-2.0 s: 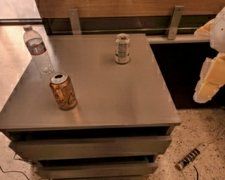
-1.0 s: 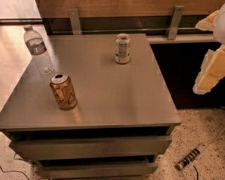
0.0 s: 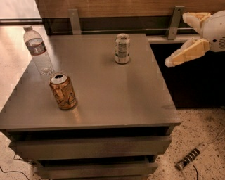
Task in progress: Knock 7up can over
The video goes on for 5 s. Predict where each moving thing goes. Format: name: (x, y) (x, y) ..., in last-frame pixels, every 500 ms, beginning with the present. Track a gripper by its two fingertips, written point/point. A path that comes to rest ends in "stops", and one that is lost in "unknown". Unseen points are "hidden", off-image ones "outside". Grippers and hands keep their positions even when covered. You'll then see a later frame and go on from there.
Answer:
robot gripper with yellow fingers: (167, 63)/(184, 17) (155, 55)/(171, 14) (149, 55)/(165, 16) (141, 54)/(155, 20) (136, 54)/(150, 23) (132, 55)/(147, 25) (131, 55)/(146, 26) (128, 57)/(141, 30) (124, 59)/(137, 33) (122, 61)/(135, 36) (121, 60)/(135, 37)

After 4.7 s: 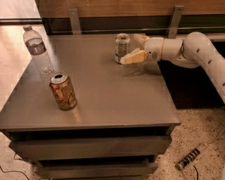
white and green 7up can: (122, 49) (122, 49) (122, 49) (121, 50) (121, 50) (120, 49) (119, 48) (122, 40) (126, 31) (126, 30) (127, 28)
robot gripper with yellow fingers: (122, 61)/(135, 37) (121, 59)/(134, 37) (119, 57)/(130, 39) (117, 55)/(123, 40) (114, 52)/(116, 42) (113, 51)/(115, 41) (112, 50)/(114, 40) (114, 42)/(116, 32) (117, 33)/(120, 24) (118, 33)/(120, 22) (119, 34)/(122, 20)

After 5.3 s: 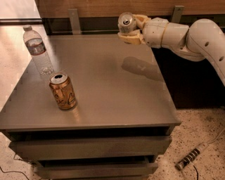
robot gripper with yellow fingers: (120, 35)/(124, 18) (120, 37)/(126, 17) (118, 38)/(125, 18) (121, 38)/(123, 17) (124, 37)/(123, 18) (124, 36)/(122, 20) (124, 34)/(121, 20) (124, 32)/(122, 21) (124, 30)/(122, 22) (125, 31)/(123, 26) (124, 32)/(122, 29)

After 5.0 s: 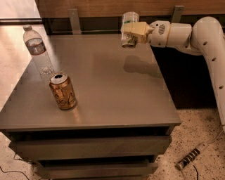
white and green 7up can: (130, 30) (130, 31) (130, 32) (129, 33) (129, 34) (128, 34) (128, 36) (129, 39) (130, 42) (131, 45) (131, 49)
robot gripper with yellow fingers: (124, 32)/(122, 29) (124, 33)/(122, 32) (124, 33)/(122, 35) (124, 33)/(122, 38) (124, 33)/(122, 39) (123, 33)/(121, 40) (123, 35)/(121, 42) (125, 37)/(123, 47) (126, 39)/(124, 49) (126, 42)/(125, 52) (127, 45)/(125, 54)

